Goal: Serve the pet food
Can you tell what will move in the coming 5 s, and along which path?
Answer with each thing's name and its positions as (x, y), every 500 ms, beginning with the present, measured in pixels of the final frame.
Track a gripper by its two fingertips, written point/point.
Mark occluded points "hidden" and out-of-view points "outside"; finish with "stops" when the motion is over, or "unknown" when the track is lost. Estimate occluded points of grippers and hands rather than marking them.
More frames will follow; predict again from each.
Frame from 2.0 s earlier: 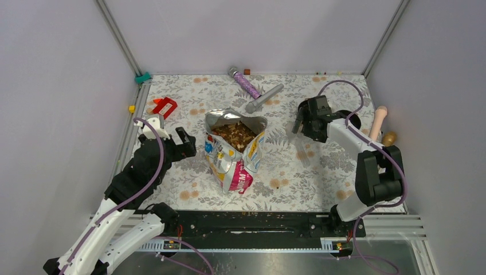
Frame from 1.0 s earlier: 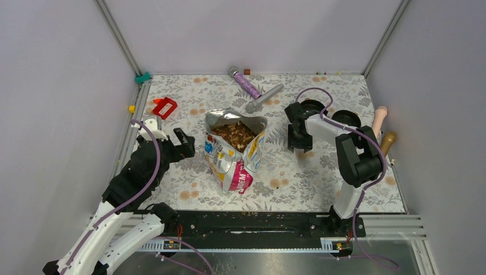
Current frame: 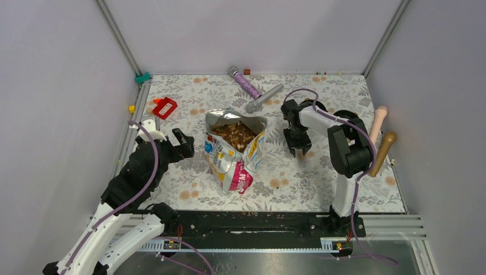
clear plastic scoop: (298, 146) (298, 146) (296, 145) (288, 136) (281, 133) (274, 140) (267, 145) (259, 150) (251, 148) (247, 145) (243, 143)
robot's left gripper: (169, 142)/(192, 137) (166, 142)/(190, 137) (165, 142)/(188, 136) (175, 139)/(196, 138) (230, 134)/(238, 137) (260, 138)/(272, 144) (273, 141)/(275, 141) (265, 140)/(265, 140) (238, 124)/(238, 124) (237, 123)/(237, 123) (233, 127)/(233, 127)
robot's right gripper: (295, 156)/(304, 154) (297, 159)/(302, 157) (294, 154)/(299, 153) (286, 145)/(290, 144) (278, 162)/(279, 160) (273, 177)/(274, 175) (271, 178)/(272, 176) (272, 177)/(276, 164) (273, 164)/(279, 148) (260, 161)/(267, 147) (253, 156)/(260, 146)

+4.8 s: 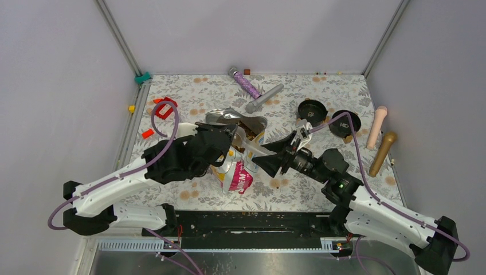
clear plastic scoop: (245, 142) (240, 145) (238, 146) (245, 136) (251, 125) (253, 125) (245, 134) (245, 131) (252, 123) (254, 124) (249, 130)
robot's left gripper: (234, 126)/(235, 125) (229, 129)/(229, 129) (227, 130)/(228, 129) (227, 136)/(230, 119) (225, 126)/(244, 115) (187, 126)/(210, 118) (187, 124)/(211, 116) (199, 126)/(222, 122) (213, 126)/(213, 126) (220, 130)/(221, 130) (223, 130)/(223, 130)
robot's right gripper: (253, 158)/(260, 147) (251, 156)/(257, 149) (248, 158)/(253, 153) (250, 155)/(253, 152) (265, 141)/(270, 139) (269, 137)/(275, 135) (263, 141)/(268, 139) (256, 131)/(261, 131) (265, 122)/(272, 122) (264, 124)/(271, 124) (258, 133)/(264, 133)

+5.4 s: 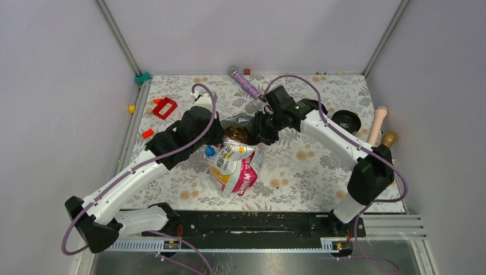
open pet food bag: (234, 154) (226, 159) stops
robot's left gripper: (224, 131)/(224, 131) (217, 134)/(217, 134) (216, 135)/(217, 135) (215, 135)/(216, 135) (214, 135)/(215, 135) (213, 135)/(213, 135) (213, 135)/(214, 135) (213, 135)/(214, 135) (208, 134)/(208, 134) stops
robot's right gripper: (248, 146)/(253, 147) (243, 152)/(246, 155) (249, 149)/(251, 152) (257, 144)/(259, 148) (262, 143)/(264, 147) (265, 144)/(266, 148) (264, 144)/(265, 148) (264, 143)/(264, 147) (264, 144)/(264, 148) (268, 142)/(267, 146) (269, 139)/(269, 142)

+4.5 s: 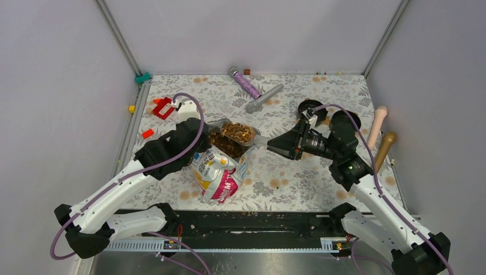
clear plastic scoop: (245, 134) (245, 129) (249, 120) (262, 102) (288, 88) (310, 89) (322, 100) (323, 109) (323, 116) stops
robot's right gripper: (268, 142)/(268, 146) (269, 138)/(268, 142) (270, 130)/(269, 134) (282, 112)/(281, 116) (304, 100)/(303, 104) (322, 99)/(321, 103) (333, 108)/(332, 112) (331, 116)/(330, 120) (330, 124)/(329, 128) (332, 121)/(332, 126) (333, 121)/(333, 126)

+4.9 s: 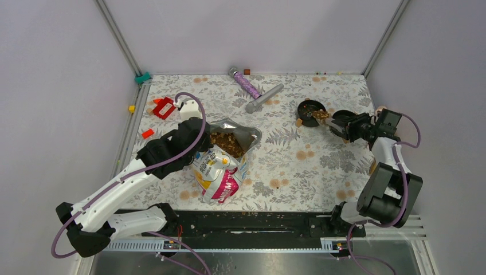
robot's right gripper: (333, 121)/(333, 126) (334, 120)/(335, 125) (332, 118)/(334, 122) (328, 114)/(330, 119) (326, 112)/(328, 117) (327, 114)/(330, 118) (328, 110)/(331, 114) (327, 113)/(331, 117) (331, 112)/(335, 115) (328, 115)/(332, 118) (332, 112)/(337, 114)

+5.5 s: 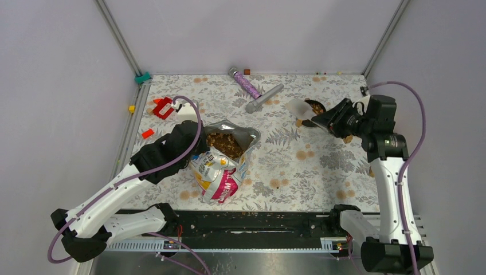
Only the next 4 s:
clear plastic scoop: (304, 112) (277, 115) (256, 139) (248, 142) (240, 144) (232, 145) (234, 144) stops
robot's right gripper: (313, 119)/(316, 122) (300, 131)/(301, 132) (278, 146)/(281, 147) (259, 141)/(265, 141) (243, 151)/(248, 152) (239, 151)/(243, 154) (251, 151)/(254, 154) (257, 152)/(259, 154) (255, 152)/(256, 154)

